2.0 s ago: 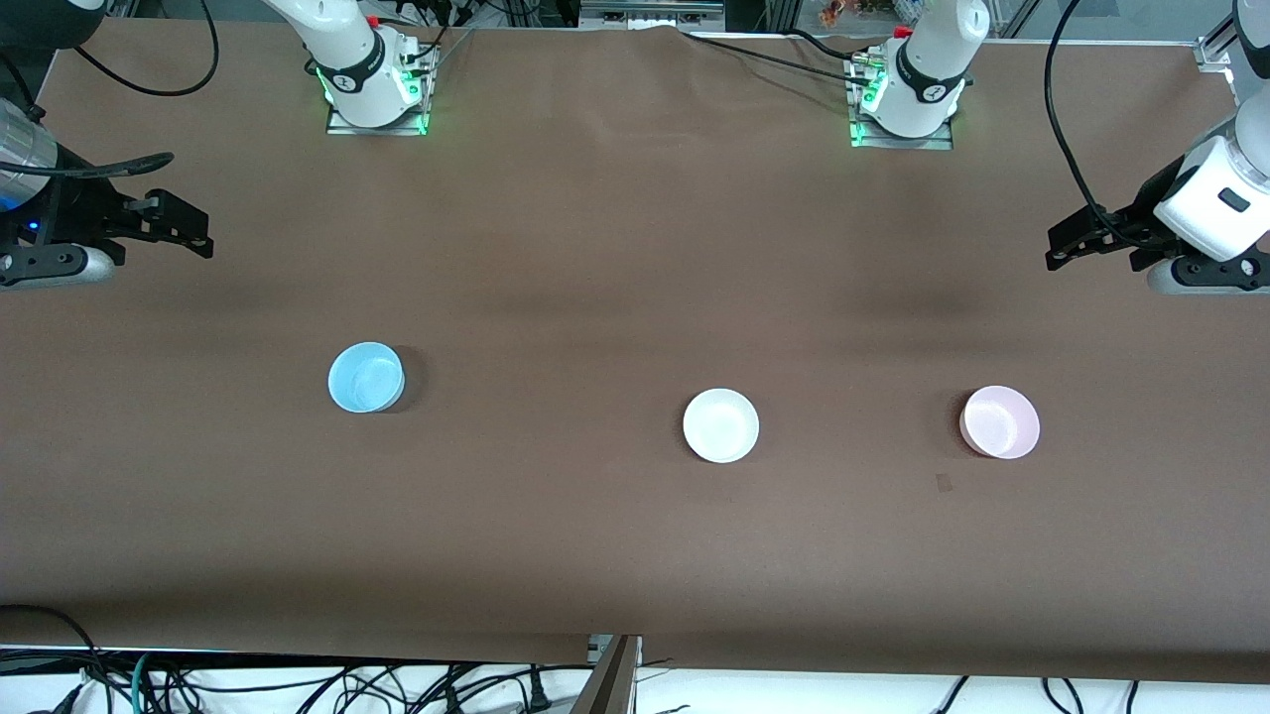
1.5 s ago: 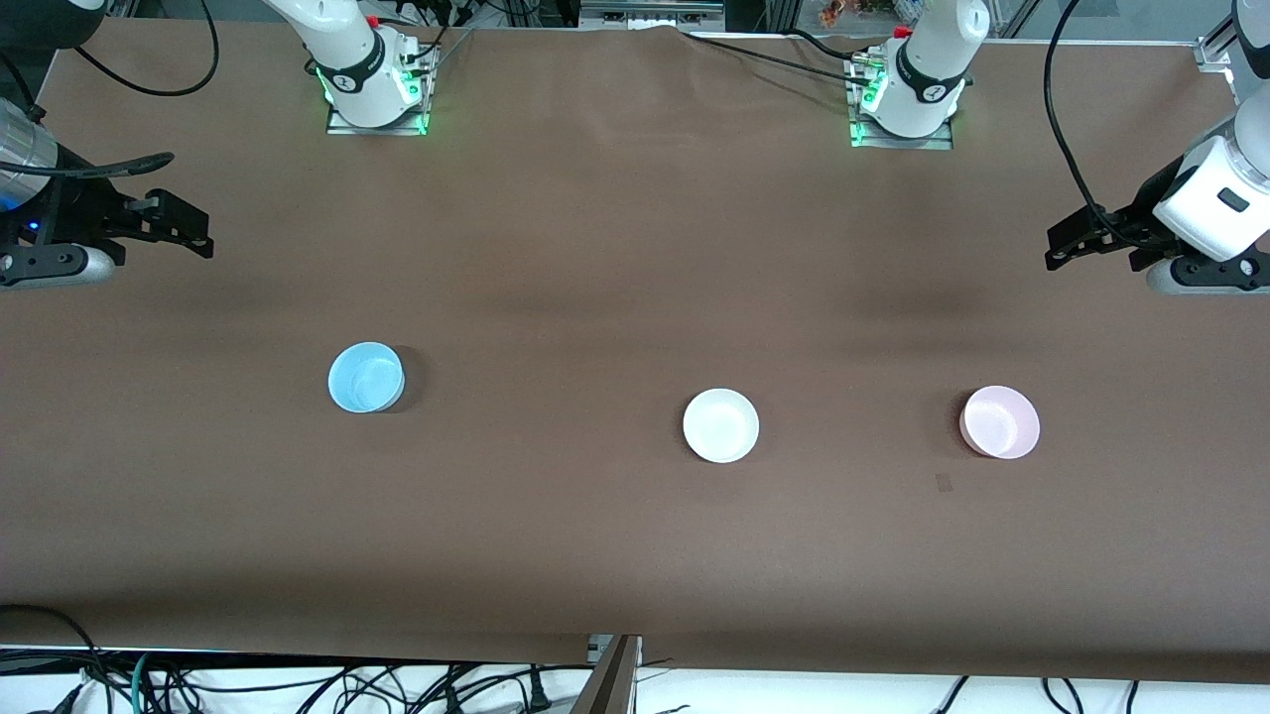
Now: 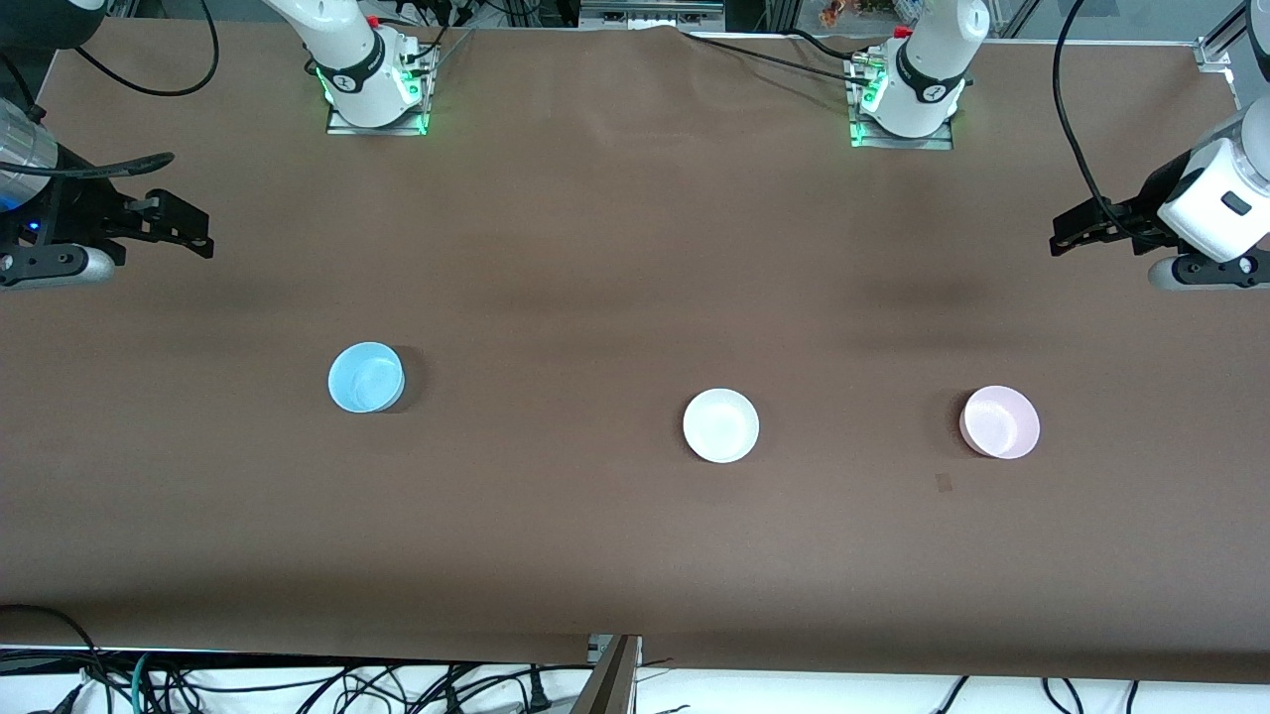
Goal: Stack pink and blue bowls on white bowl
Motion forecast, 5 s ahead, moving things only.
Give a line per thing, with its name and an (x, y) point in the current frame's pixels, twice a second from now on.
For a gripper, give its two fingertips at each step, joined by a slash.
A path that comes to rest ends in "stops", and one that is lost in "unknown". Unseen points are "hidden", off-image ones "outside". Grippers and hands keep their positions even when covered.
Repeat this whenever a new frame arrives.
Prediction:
pink bowl: (1000, 422) (1000, 422) (1000, 422) (1000, 422) (1000, 422) (999, 422) (998, 418) (993, 410) (951, 406) (910, 402) (797, 387)
robot's left gripper: (1054, 248)/(1130, 246) (1071, 280)/(1143, 274) (1045, 362)/(1108, 367) (1002, 378)/(1056, 396) (995, 391)/(1045, 421) (994, 413)/(1044, 445) (1001, 422)/(1041, 447) (1024, 435)/(1028, 439) (1023, 443)/(1025, 444) (957, 417)/(958, 417) (811, 389)/(813, 389)
robot's right gripper: (127, 258)/(207, 251) (131, 259)/(211, 252) (132, 260)/(212, 253) (143, 262)/(223, 253) (150, 262)/(229, 253) (150, 262)/(229, 253) (149, 262)/(229, 253) (154, 266)/(233, 257) (136, 278)/(218, 270) (144, 279)/(226, 270) (218, 341)/(286, 333)

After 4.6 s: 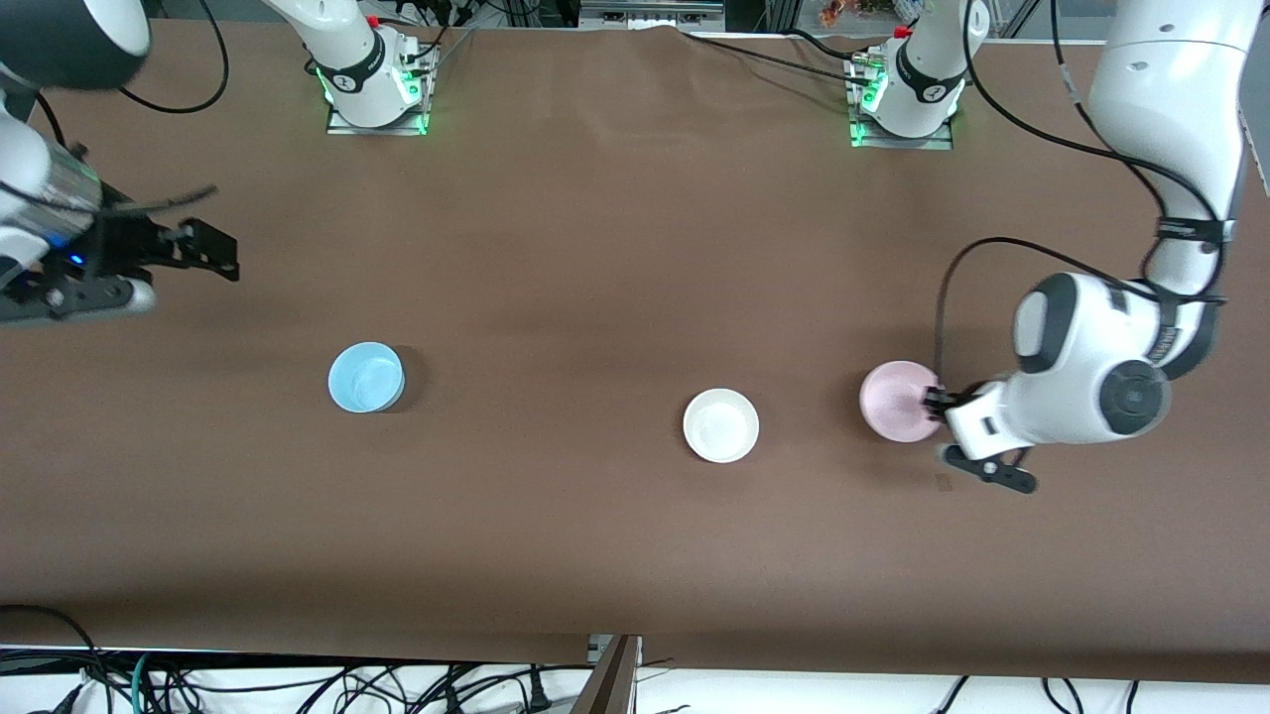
pink bowl: (901, 401) (770, 384) (734, 403) (727, 415) (724, 422) stops
blue bowl: (367, 377) (367, 377) (367, 377) (367, 377) (367, 377) (367, 377) (367, 375) (369, 373) (383, 379) (398, 385) (474, 385)
robot's left gripper: (927, 413)/(929, 413) (793, 383)/(795, 383) (772, 404)/(773, 404) (758, 411)/(760, 411) (759, 420)/(760, 420) (758, 422)/(760, 421) (756, 420)/(758, 420) (754, 420)/(755, 420) (744, 416)/(746, 416) (743, 417)/(749, 416) (740, 420)/(782, 418)
robot's right gripper: (156, 285)/(235, 277) (235, 361)/(300, 354) (291, 404)/(345, 396) (302, 397)/(354, 390) (300, 384)/(350, 376) (317, 384)/(351, 379) (326, 381)/(341, 379) (327, 373)/(328, 373) (314, 378)/(315, 378) (343, 388)/(344, 388) (407, 384)/(409, 384)

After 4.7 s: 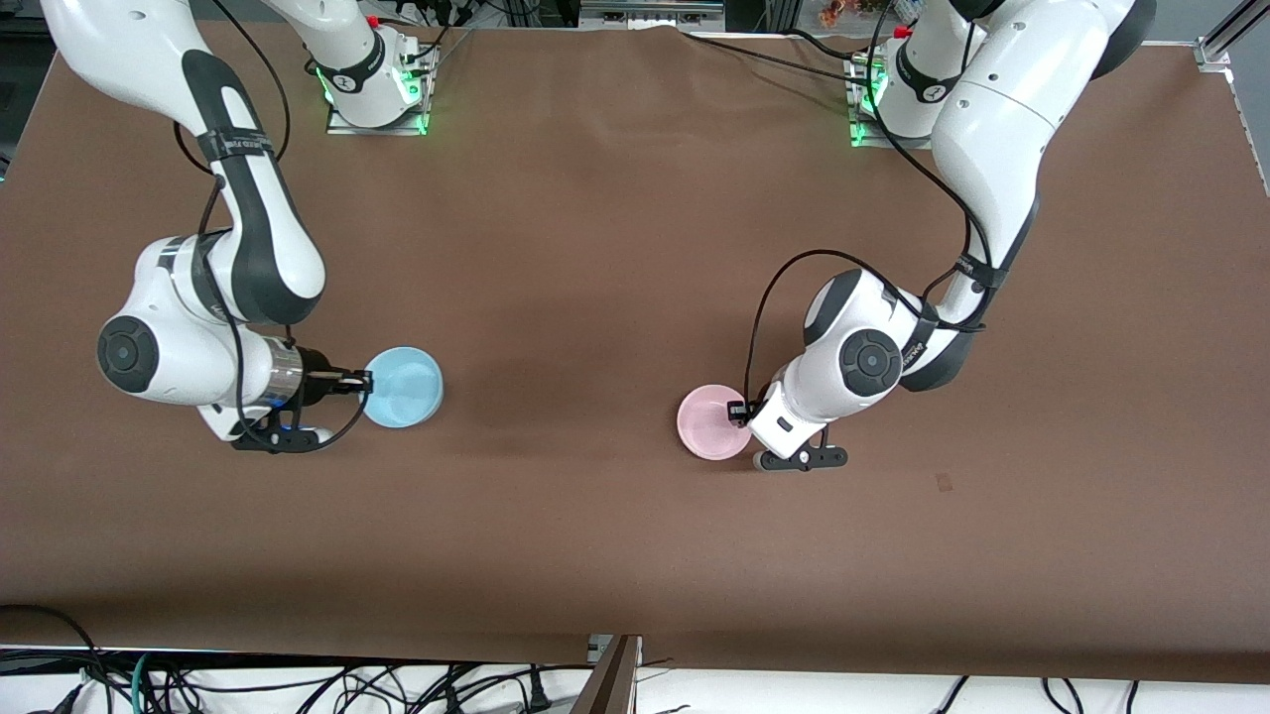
blue bowl: (403, 387) (513, 384) (624, 381) (674, 385) (707, 397) (719, 410) (720, 407) (718, 410) (716, 415) stops
robot's left gripper: (740, 420)/(758, 419) (758, 413)/(813, 410) (847, 359)/(913, 360) (936, 321)/(1008, 333) (1006, 267)/(1085, 277) (1025, 255)/(1105, 260) (1033, 242)/(1108, 249) stops
robot's right gripper: (367, 386)/(368, 386) (452, 376)/(453, 376) (589, 373)/(590, 373) (662, 372)/(663, 372) (683, 393)/(685, 393) (688, 404)/(689, 404) (691, 399)/(692, 400) (689, 396)/(691, 396) (681, 398)/(691, 402) (674, 400)/(702, 412) (599, 406)/(644, 435)

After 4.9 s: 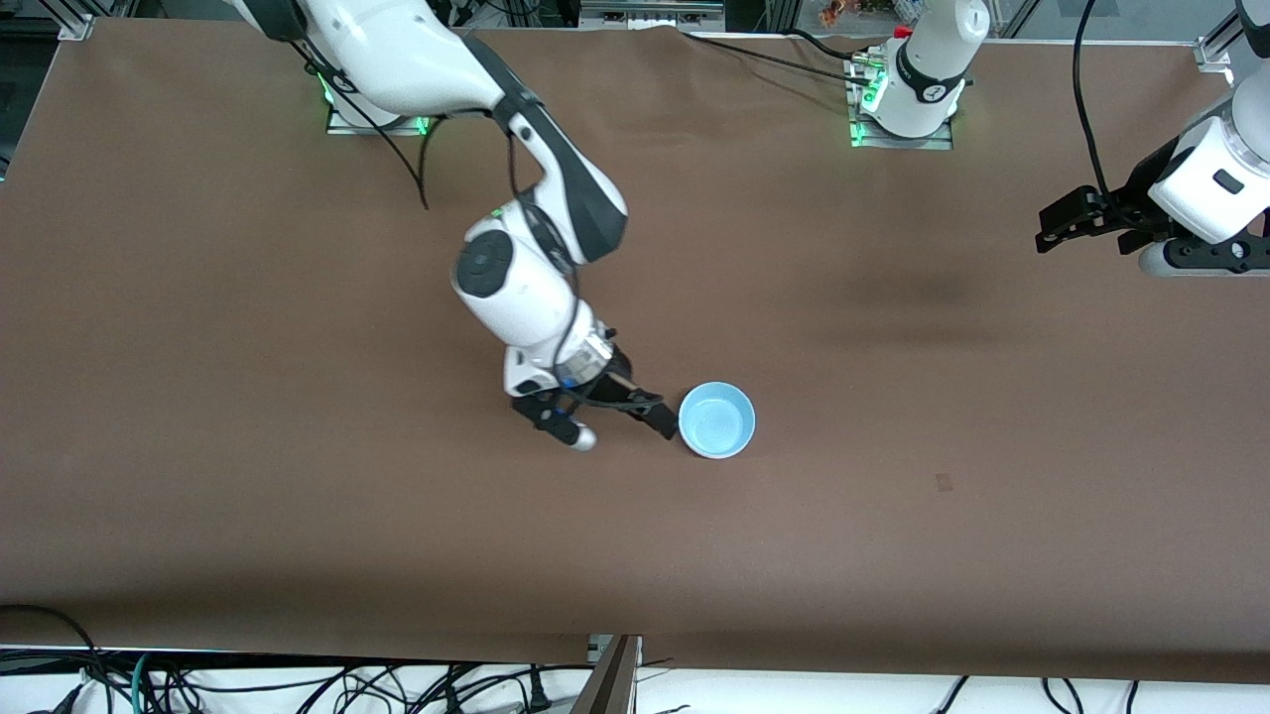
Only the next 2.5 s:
robot's right gripper: (624, 408)/(668, 434) (471, 380)/(526, 405) (307, 295)/(376, 305) (283, 292)/(350, 297) (233, 301)/(299, 309) (223, 285)/(292, 288)

